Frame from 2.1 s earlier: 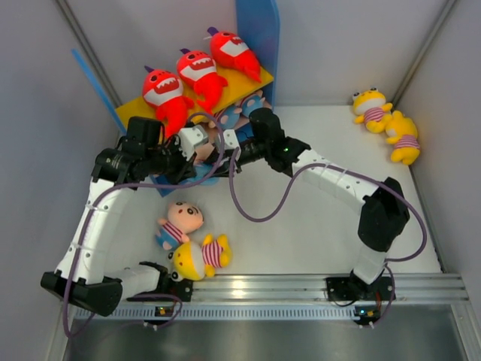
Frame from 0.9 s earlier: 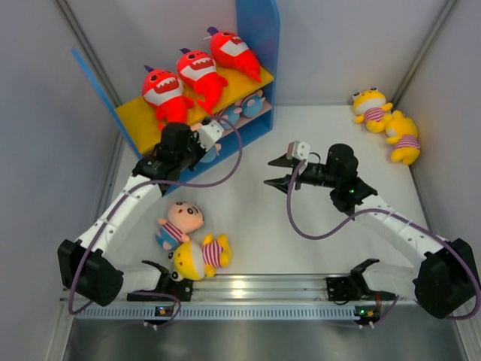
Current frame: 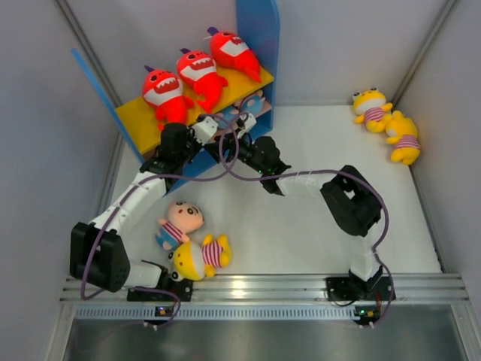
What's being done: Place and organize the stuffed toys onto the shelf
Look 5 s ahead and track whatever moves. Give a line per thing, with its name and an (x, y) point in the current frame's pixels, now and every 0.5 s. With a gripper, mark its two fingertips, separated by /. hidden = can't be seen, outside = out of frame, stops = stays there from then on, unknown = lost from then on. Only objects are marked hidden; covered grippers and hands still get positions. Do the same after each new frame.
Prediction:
boy doll in blue shorts: (179, 225) (179, 225) (179, 225) (179, 225) (179, 225) (179, 225) (179, 225) (179, 225) (179, 225) (179, 225) (187, 203)
robot's left gripper: (189, 141)/(191, 143) (181, 142)/(196, 156) (182, 144)/(199, 162) (179, 146)/(196, 164) (178, 148)/(195, 166) (174, 138)/(194, 156) (166, 136)/(189, 153) (169, 159)/(187, 180) (172, 200)/(176, 225) (182, 209)/(180, 227) (187, 197)/(187, 197)
robot's right gripper: (204, 145)/(214, 139) (208, 142)/(219, 138) (214, 145)/(226, 139) (201, 141)/(213, 137) (196, 141)/(207, 138) (201, 138)/(203, 138) (198, 133)/(200, 133) (201, 138)/(215, 136) (219, 130)/(235, 126) (238, 149)/(254, 145) (250, 148)/(266, 140)

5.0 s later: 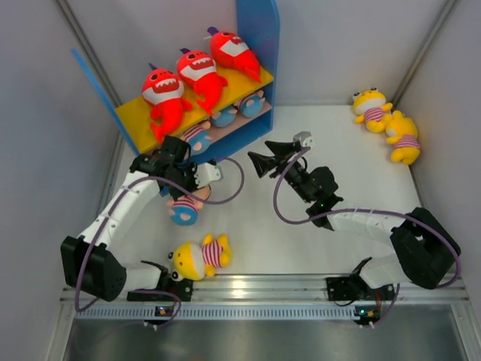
boy doll in blue shorts: (188, 202) (189, 187) (187, 182) (185, 178) (179, 167) (172, 159) (167, 152) (163, 149) (159, 147) (162, 151) (163, 152)
robot's left gripper: (188, 193)/(188, 193) (185, 177)/(185, 177) (184, 179)/(184, 179) (178, 176)/(182, 179) (148, 158)/(175, 174) (126, 146)/(157, 162) (124, 145)/(155, 161) (123, 145)/(155, 161) (124, 145)/(155, 161) (124, 147)/(155, 163) (115, 152)/(147, 168)
robot's right gripper: (250, 150)/(266, 141) (218, 207)/(217, 182) (201, 214)/(195, 192) (193, 194)/(193, 193) (186, 176)/(186, 175) (185, 170)/(184, 170) (178, 161)/(178, 161) (167, 161)/(167, 160) (164, 159)/(163, 154) (174, 177)/(174, 156) (218, 205)/(224, 181)

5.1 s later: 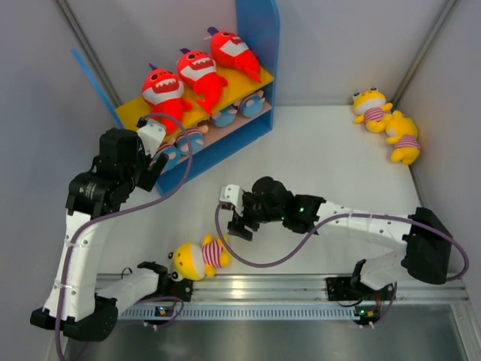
yellow striped frog plush: (199, 258) (198, 259) (196, 257) (215, 220) (232, 169) (236, 131) (241, 125) (245, 126) stops
robot's left gripper: (115, 157)/(146, 172) (110, 174)/(142, 187) (110, 175)/(142, 188) (111, 176)/(142, 189) (112, 173)/(143, 187) (114, 169)/(146, 182) (115, 168)/(146, 182) (116, 168)/(146, 182) (115, 168)/(146, 182) (115, 165)/(146, 178) (114, 162)/(145, 175)
robot's right gripper: (228, 232)/(231, 210) (218, 253)/(228, 237) (213, 248)/(214, 248) (228, 229)/(228, 229) (252, 163)/(253, 164) (250, 134)/(250, 135) (248, 126)/(256, 132) (303, 128)/(315, 139) (396, 122)/(412, 139) (393, 134)/(415, 144) (409, 145)/(410, 145)

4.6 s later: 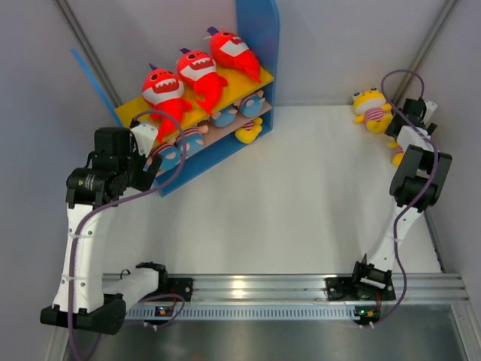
yellow striped frog plush: (404, 141) (405, 146) (327, 152) (248, 159) (181, 165) (178, 169) (174, 170) (172, 168) (172, 165) (171, 162) (178, 160)
robot's left gripper: (114, 164)/(144, 177) (114, 162)/(146, 174) (126, 164)/(156, 178) (142, 164)/(169, 181) (143, 165)/(169, 185) (160, 175)/(160, 176) (159, 180)/(160, 180) (157, 178)/(159, 179) (157, 177)/(158, 178) (155, 174)/(157, 175) (142, 168)/(169, 181)
robot's right gripper: (396, 137)/(417, 146) (409, 147)/(410, 147) (405, 120)/(406, 120) (235, 143)/(235, 142) (185, 162)/(185, 162) (181, 165)/(182, 165) (185, 168)/(190, 157) (197, 206)/(194, 185) (192, 190)/(180, 185) (182, 172)/(180, 171) (194, 173)/(194, 173)

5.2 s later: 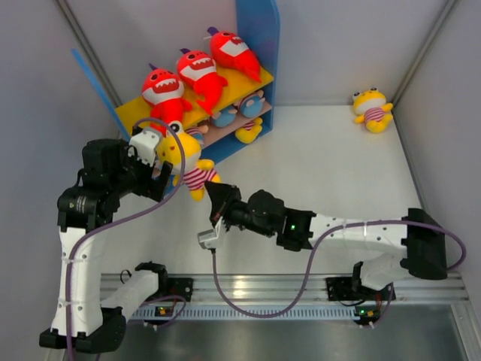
yellow striped frog plush: (186, 160) (218, 186) (214, 168) (211, 153) (209, 147) stops
robot's left gripper: (140, 168)/(168, 182) (134, 168)/(164, 181) (131, 168)/(161, 182) (131, 167)/(161, 181) (134, 166)/(163, 180) (137, 169)/(165, 184) (141, 186)/(167, 200) (140, 197)/(166, 210) (137, 197)/(164, 210) (130, 194)/(158, 204) (129, 193)/(157, 202)
robot's right gripper: (205, 184)/(205, 183) (234, 217)/(234, 216) (222, 180)/(222, 179) (215, 158)/(215, 157) (217, 157)/(215, 145) (220, 167)/(220, 145) (241, 163)/(251, 142) (269, 157)/(287, 144) (335, 106)/(357, 109) (382, 117)/(395, 129) (378, 120)/(380, 122)

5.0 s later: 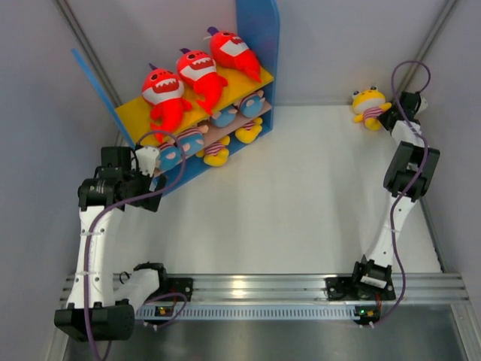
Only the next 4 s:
yellow striped frog plush: (371, 108) (358, 124) (304, 98) (242, 160) (200, 187) (180, 174) (178, 165) (182, 164) (183, 164)
robot's left gripper: (129, 193)/(157, 202) (126, 193)/(155, 202) (128, 206)/(156, 215) (117, 224)/(147, 230) (115, 224)/(144, 228) (120, 222)/(149, 228) stops
robot's right gripper: (378, 120)/(380, 122) (372, 130)/(373, 131) (322, 108)/(323, 108) (262, 162)/(263, 162) (214, 187)/(215, 187) (194, 176)/(195, 177) (186, 164)/(195, 169) (199, 173)/(220, 177) (303, 164)/(329, 171)

